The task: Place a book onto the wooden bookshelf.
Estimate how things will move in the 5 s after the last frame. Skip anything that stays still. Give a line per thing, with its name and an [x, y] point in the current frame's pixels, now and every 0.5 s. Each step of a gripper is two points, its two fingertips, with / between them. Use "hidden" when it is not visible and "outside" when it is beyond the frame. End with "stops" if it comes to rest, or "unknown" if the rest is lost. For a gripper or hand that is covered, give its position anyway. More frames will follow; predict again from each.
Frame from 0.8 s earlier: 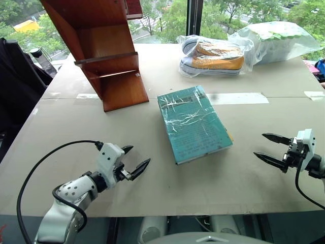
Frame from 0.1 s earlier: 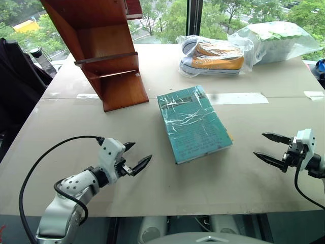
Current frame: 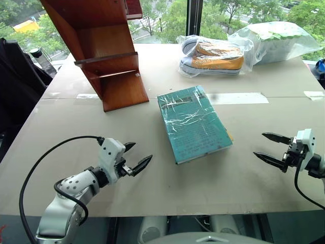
teal plastic-wrapped book: [192, 123] [192, 123] [195, 123] [198, 102] [173, 50] [140, 22] [114, 39] [108, 45] [109, 46] [109, 47] [111, 45]
left gripper: [136, 143]/[153, 155] [162, 139]/[175, 141] [179, 137]/[187, 134] [181, 125]/[186, 121] [147, 64]/[148, 55] [110, 29]/[108, 16] [91, 47]/[89, 34] [87, 59]/[81, 39] [86, 65]/[75, 38] [97, 61]/[89, 35] [112, 53]/[107, 34]
right gripper: [262, 134]/[253, 152] [252, 127]/[246, 150] [254, 126]/[249, 151] [257, 117]/[251, 143] [261, 88]/[253, 112] [261, 65]/[254, 88] [256, 65]/[251, 85] [256, 67]/[250, 87] [255, 67]/[249, 88] [255, 69]/[249, 90] [255, 70]/[248, 91]

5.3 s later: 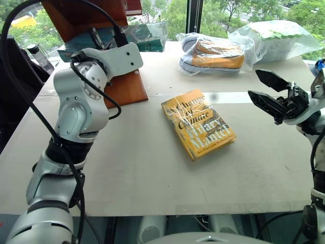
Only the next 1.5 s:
left gripper: [116, 48]/[113, 34] [116, 52]/[108, 32] [116, 56]/[100, 28] [116, 55]/[92, 24]

